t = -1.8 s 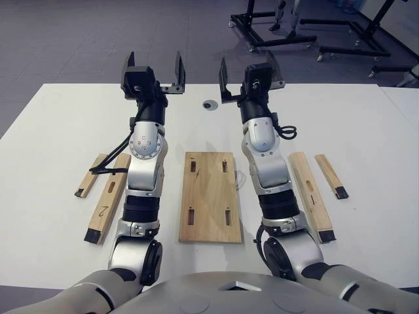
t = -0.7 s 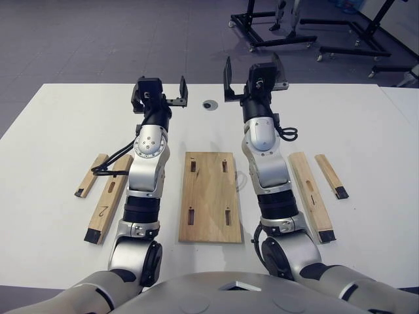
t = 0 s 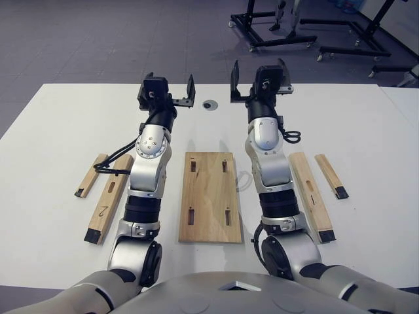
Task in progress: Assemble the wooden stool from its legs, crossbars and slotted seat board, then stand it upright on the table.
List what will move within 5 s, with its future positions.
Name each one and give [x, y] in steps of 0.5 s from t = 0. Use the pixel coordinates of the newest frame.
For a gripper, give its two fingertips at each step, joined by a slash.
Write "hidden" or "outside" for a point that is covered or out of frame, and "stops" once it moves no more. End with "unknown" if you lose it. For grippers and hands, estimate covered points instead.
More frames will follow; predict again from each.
short wooden crossbar: [331, 177] [331, 177] [331, 177] [331, 177] [323, 175] [320, 142] [273, 95] [207, 89] [197, 102] [198, 107] [199, 106]
left gripper: [152, 73]/[191, 74] [145, 72]/[184, 74] [136, 76]/[175, 77] [131, 86]/[171, 86] [134, 88]/[174, 88] [138, 84]/[177, 84] [172, 84]/[203, 83] [206, 92]/[227, 89] [209, 95]/[225, 92] [205, 97]/[218, 94] [204, 97]/[215, 94]
right gripper: [236, 60]/[280, 58] [281, 85]/[319, 86] [318, 122]/[349, 123] [323, 175]/[348, 172] [319, 184]/[335, 182] [316, 152]/[329, 151] [272, 113]/[284, 109] [215, 114]/[226, 104] [205, 124]/[216, 114] stops

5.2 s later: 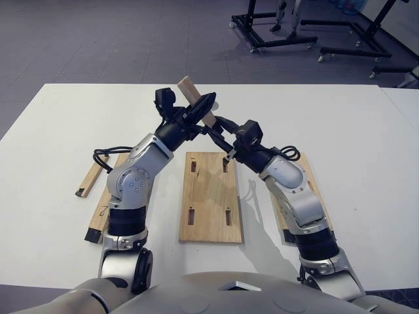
short wooden crossbar: [200, 105] [186, 107] [144, 133] [117, 149] [103, 153] [95, 162] [95, 167] [98, 167] [104, 167] [110, 167] [110, 168]
wooden leg marked 2: [109, 198] [109, 198] [109, 198] [109, 198] [109, 198] [109, 198] [109, 198] [109, 197] [113, 195] [119, 194] [119, 194]
left gripper: [205, 96]/[216, 92] [189, 96]/[199, 94] [147, 122]/[154, 122] [118, 136]/[125, 136] [106, 139]/[113, 139] [98, 149]/[105, 149] [98, 156]/[104, 156] [101, 158]/[108, 157] [108, 157]/[115, 156] [112, 148]/[120, 148] [101, 113]/[119, 111]
right gripper: [206, 126]/[216, 116] [217, 123]/[232, 111] [270, 97]/[288, 95] [273, 104]/[292, 103] [269, 106]/[287, 105] [264, 111]/[282, 110] [262, 113]/[280, 112] [262, 113]/[280, 112] [266, 110]/[285, 110] [267, 107]/[286, 106] [269, 105]/[288, 105]

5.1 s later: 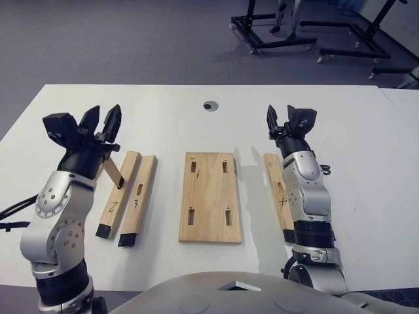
short wooden crossbar: [110, 168] [110, 168] [110, 168] [110, 168] [110, 168] [110, 168] [110, 168] [112, 168] [116, 164] [136, 131] [162, 81]
wooden leg marked 2: [119, 194] [119, 194] [119, 194] [119, 194] [119, 194] [119, 194] [119, 194] [119, 194] [120, 188] [152, 155] [201, 108]
left gripper: [99, 105]/[118, 104] [86, 94]/[106, 93] [76, 94]/[97, 92] [65, 94]/[87, 92] [55, 94]/[78, 91] [87, 163]/[113, 166] [101, 193]/[128, 197] [106, 198]/[128, 201] [107, 196]/[126, 198] [135, 168]/[153, 173] [177, 129]/[195, 137]
right gripper: [270, 105]/[288, 105] [264, 107]/[283, 107] [267, 110]/[285, 110] [269, 114]/[287, 113] [271, 117]/[289, 116] [267, 130]/[285, 130] [265, 135]/[283, 135] [264, 135]/[282, 135] [263, 131]/[281, 131] [250, 121]/[261, 116] [230, 109]/[230, 96]

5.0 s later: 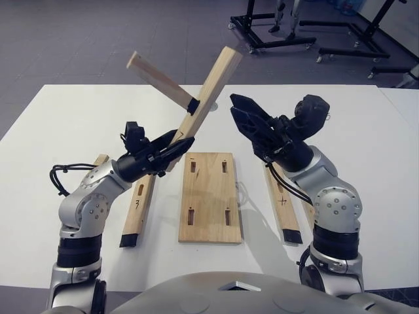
short wooden crossbar: [164, 83] [150, 62] [172, 67] [177, 81] [178, 86] [201, 79] [207, 101] [206, 132] [207, 140] [208, 144] [207, 144]
wooden leg marked 2: [202, 109] [202, 89] [227, 97] [226, 109] [229, 111] [247, 98] [249, 111] [245, 131] [245, 138] [245, 142] [244, 143]
slotted wooden seat board: [209, 197] [209, 197] [209, 197] [209, 197] [209, 197] [209, 197] [209, 197] [209, 197] [209, 198] [207, 203] [206, 207]
left gripper: [177, 130]/[195, 138] [176, 118]/[193, 127] [193, 127]/[208, 139] [195, 135]/[209, 147] [195, 139]/[209, 152] [191, 142]/[201, 153] [190, 145]/[198, 155] [189, 147]/[197, 157] [187, 144]/[194, 154] [188, 145]/[195, 155] [191, 147]/[198, 158]
right gripper: [231, 108]/[230, 95] [216, 117]/[221, 102] [229, 98]/[229, 87] [227, 90]/[219, 81] [225, 91]/[220, 83] [239, 86]/[240, 76] [236, 109]/[239, 94] [227, 139]/[232, 119] [228, 146]/[232, 127] [230, 149]/[233, 131] [236, 140]/[238, 123]

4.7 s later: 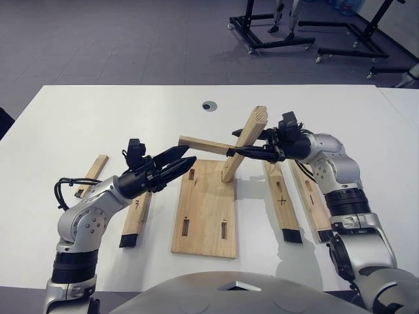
wooden leg marked 1: [312, 197] [312, 197] [312, 197] [312, 197] [312, 197] [312, 197] [311, 196] [310, 195] [310, 195] [315, 171] [323, 130]
left gripper: [189, 147]/[196, 157] [192, 148]/[200, 159] [195, 150]/[204, 160] [179, 151]/[191, 158] [152, 151]/[168, 152] [137, 150]/[156, 148] [142, 147]/[161, 145] [145, 146]/[163, 145] [145, 148]/[164, 146] [145, 144]/[163, 142] [144, 135]/[161, 135]
right gripper: [230, 150]/[232, 133] [242, 131]/[243, 115] [253, 113]/[254, 96] [270, 126]/[275, 114] [290, 160]/[303, 155] [294, 189]/[318, 187] [294, 191]/[317, 191] [290, 186]/[316, 186] [295, 192]/[324, 193] [305, 177]/[333, 179] [312, 143]/[338, 144]

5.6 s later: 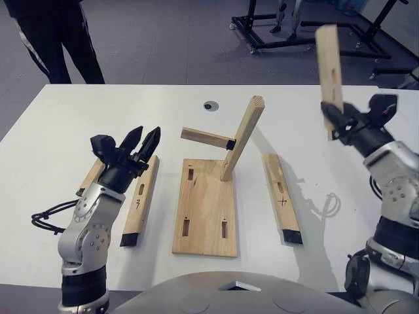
wooden leg marked 1: [331, 82] [233, 83] [184, 104] [178, 130] [178, 144] [162, 137] [125, 119] [137, 120] [149, 126] [156, 136] [163, 146]
left gripper: [143, 126]/[160, 127] [170, 113]/[182, 127] [180, 115]/[194, 131] [186, 123]/[198, 139] [191, 127]/[197, 143] [172, 121]/[177, 131] [131, 105]/[139, 112] [141, 108]/[151, 117] [156, 113]/[164, 128] [164, 124]/[169, 138] [172, 134]/[175, 149]
right gripper: [321, 103]/[343, 103] [245, 128]/[262, 116] [205, 157]/[217, 137] [201, 177]/[209, 155] [203, 184]/[210, 162] [208, 178]/[215, 152] [224, 162]/[230, 128] [258, 62]/[273, 33] [252, 36]/[274, 20] [250, 49]/[270, 29] [248, 62]/[266, 39]

